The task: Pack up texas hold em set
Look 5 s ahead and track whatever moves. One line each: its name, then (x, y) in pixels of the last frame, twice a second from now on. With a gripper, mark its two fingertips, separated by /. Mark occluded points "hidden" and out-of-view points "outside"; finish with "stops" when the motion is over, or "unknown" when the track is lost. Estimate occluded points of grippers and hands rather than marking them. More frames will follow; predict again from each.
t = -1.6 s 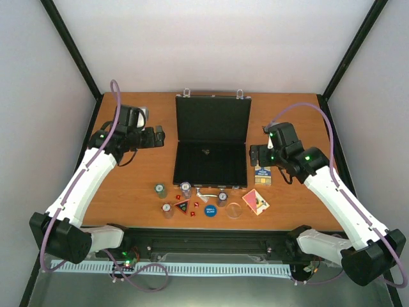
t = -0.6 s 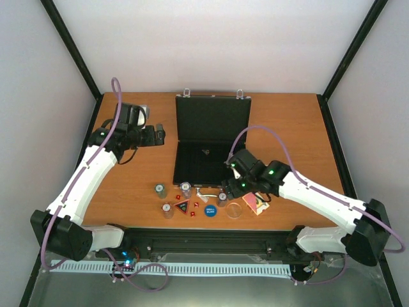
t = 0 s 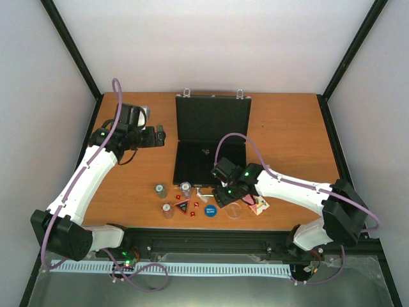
robot's left gripper: (142, 138)/(166, 135) (141, 141)/(165, 139) (141, 142)/(165, 140) (141, 144)/(165, 142) (142, 148)/(166, 146) (143, 150)/(166, 149) (144, 151)/(167, 150) stops
robot's right gripper: (217, 200)/(233, 192) (215, 203)/(228, 196) (217, 200)/(224, 196) (213, 182)/(222, 178) (234, 168)/(243, 165) (236, 156)/(245, 155) (228, 154)/(236, 153) (224, 154)/(233, 153) (222, 157)/(238, 156) (210, 169)/(230, 169) (208, 174)/(227, 176)

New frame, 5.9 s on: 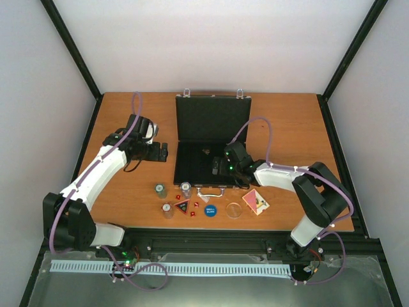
blue card box: hidden hidden (263, 175) (263, 175) (263, 175) (264, 172) (256, 157) (228, 151) (213, 148) (210, 153) (211, 155)
robot's right gripper: (212, 164)/(231, 167) (212, 162)/(231, 165) (222, 157)/(245, 159) (254, 175)/(277, 177) (255, 175)/(275, 177) (257, 177)/(273, 179) (247, 153)/(263, 154) (218, 155)/(232, 150) (207, 152)/(218, 141) (208, 156)/(214, 142) (207, 157)/(214, 139)

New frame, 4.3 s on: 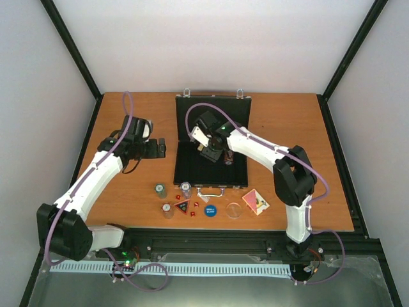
robot's right gripper: (208, 155)/(215, 142) (207, 157)/(213, 140) (202, 155)/(214, 136) (194, 161)/(215, 158) (197, 162)/(218, 164) (197, 162)/(218, 164) (200, 159)/(221, 160) (215, 159)/(238, 157) (240, 196)/(264, 192) (241, 201)/(264, 196) (243, 204)/(265, 197)

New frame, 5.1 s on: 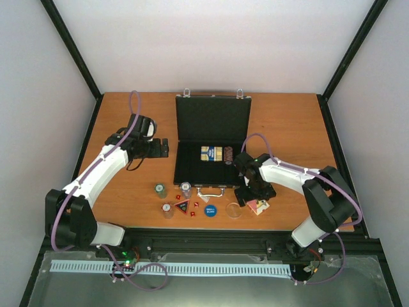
red card box: (256, 201) (255, 203) (253, 192) (235, 167) (218, 162) (215, 168) (212, 170) (210, 170) (211, 170) (217, 173) (218, 174)
robot's right gripper: (242, 205)/(264, 198) (245, 204)/(261, 199) (243, 191)/(259, 187) (224, 165)/(241, 162) (206, 162)/(220, 154) (208, 172)/(218, 160) (203, 178)/(213, 161) (197, 171)/(213, 155) (192, 164)/(211, 155) (204, 172)/(224, 164) (201, 166)/(222, 157)

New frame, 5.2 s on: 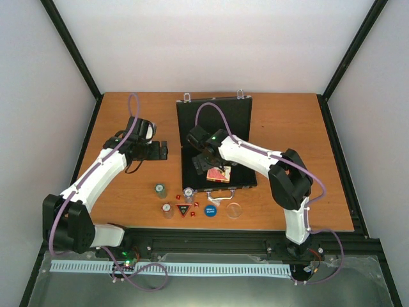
robot's right gripper: (201, 168)/(223, 159) (205, 176)/(227, 171) (206, 178)/(230, 176) (212, 176)/(234, 171) (208, 178)/(229, 169) (211, 167)/(234, 162) (216, 170)/(239, 167) (208, 174)/(230, 172) (214, 169)/(236, 166) (218, 162)/(240, 158) (220, 168)/(242, 162)

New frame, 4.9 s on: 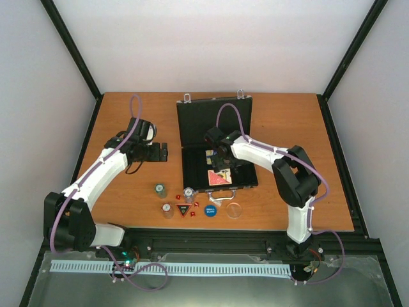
purple poker chip stack: (189, 195) (189, 195) (189, 195) (189, 195) hidden (189, 195) (189, 197) (194, 184) hidden hidden hidden
robot's left gripper: (145, 154)/(168, 154) (145, 154)/(168, 153) (144, 147)/(167, 146) (134, 138)/(159, 136) (132, 143)/(157, 140) (133, 143)/(158, 140) (133, 143)/(158, 140) (133, 143)/(158, 140) (134, 145)/(159, 142) (136, 146)/(160, 143) (137, 147)/(161, 144)
robot's right gripper: (220, 168)/(242, 162) (218, 166)/(240, 158) (196, 167)/(217, 157) (183, 189)/(198, 179) (182, 202)/(197, 190) (183, 199)/(196, 189) (185, 196)/(193, 189) (188, 181)/(196, 176) (225, 165)/(234, 162) (236, 163)/(245, 162) (238, 162)/(247, 162)

